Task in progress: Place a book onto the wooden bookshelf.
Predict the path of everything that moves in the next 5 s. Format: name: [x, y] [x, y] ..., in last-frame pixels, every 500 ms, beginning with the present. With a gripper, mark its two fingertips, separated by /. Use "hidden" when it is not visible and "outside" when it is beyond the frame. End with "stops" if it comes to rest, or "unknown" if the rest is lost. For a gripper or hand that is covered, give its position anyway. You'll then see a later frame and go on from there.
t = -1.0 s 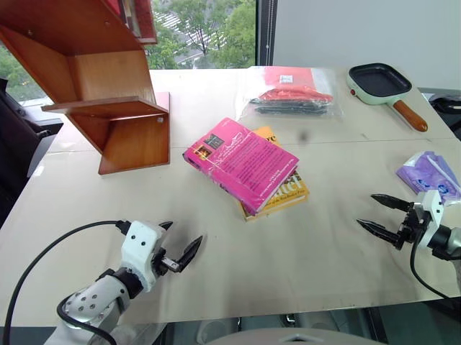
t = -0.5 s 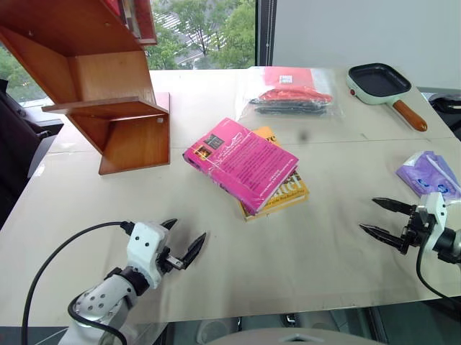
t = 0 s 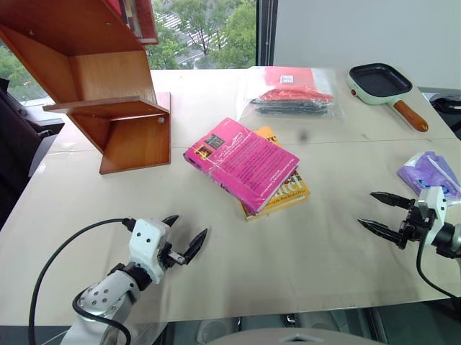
pink book: [241, 162] [244, 163] [251, 162] [257, 161] [258, 68] [196, 71] [148, 79] [103, 85] [91, 86] stops
left gripper: [179, 215]/[207, 228] [210, 205]/[228, 200] [222, 188]/[234, 180] [233, 171]/[239, 161] [228, 94]/[243, 99] [174, 78]/[170, 65] [141, 86]/[143, 72] [106, 89]/[108, 75] [82, 97]/[77, 72] [49, 107]/[38, 75] [24, 115]/[60, 117]
right gripper: [370, 193]/[357, 220] [361, 170]/[353, 206] [359, 159]/[349, 197] [358, 147]/[345, 188] [362, 133]/[353, 170] [362, 90]/[374, 117] [352, 88]/[361, 114] [344, 89]/[347, 115] [341, 80]/[342, 105] [347, 76]/[347, 100] [352, 119]/[348, 142]

